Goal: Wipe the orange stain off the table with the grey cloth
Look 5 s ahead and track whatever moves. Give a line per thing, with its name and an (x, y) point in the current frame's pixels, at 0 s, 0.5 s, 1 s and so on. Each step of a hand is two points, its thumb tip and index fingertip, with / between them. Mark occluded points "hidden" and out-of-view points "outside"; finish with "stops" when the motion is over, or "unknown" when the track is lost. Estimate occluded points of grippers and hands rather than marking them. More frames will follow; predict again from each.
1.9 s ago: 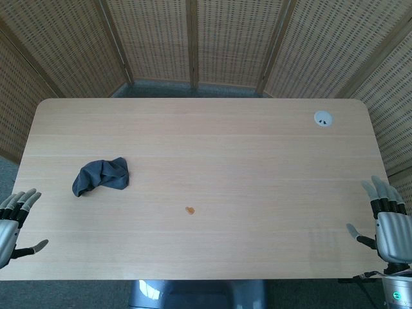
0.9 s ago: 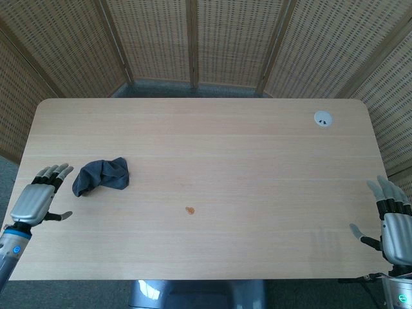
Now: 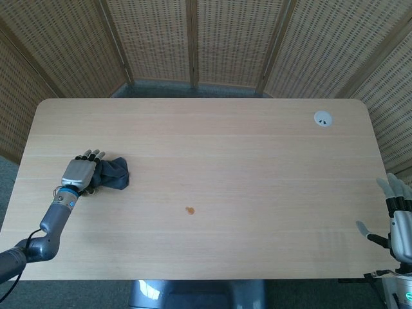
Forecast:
grey cloth: (102, 175) (102, 180) (106, 180) (137, 194) (171, 209) (190, 211) (200, 213) (185, 214) (172, 211) (187, 211) (199, 210)
left robot hand: (94, 191)/(104, 153) (94, 187)/(96, 176) (97, 187)/(101, 176) (129, 193)/(132, 187) (168, 204)/(168, 198) (194, 207)/(193, 200) (208, 208)/(206, 202) (181, 207)/(179, 201) (166, 200)/(163, 195) (190, 200)/(187, 193) (204, 200)/(201, 192)

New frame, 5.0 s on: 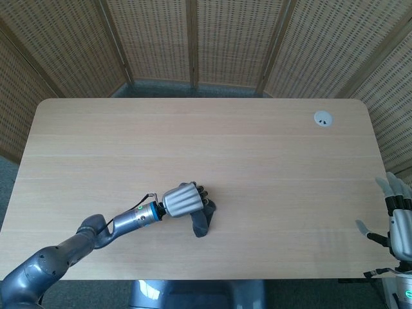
grey cloth: (199, 210) (185, 207) (163, 197) (184, 200) (211, 203) (209, 209) (171, 204) (138, 187) (109, 173) (110, 185) (113, 192)
left robot hand: (204, 200)/(201, 192) (182, 194)/(180, 187) (162, 185)/(159, 177) (190, 187)/(189, 179) (212, 189)/(210, 180) (206, 194)/(204, 187) (164, 190)/(161, 183) (130, 177)/(132, 170) (98, 167)/(102, 156) (90, 185)/(100, 153) (78, 201)/(88, 158)

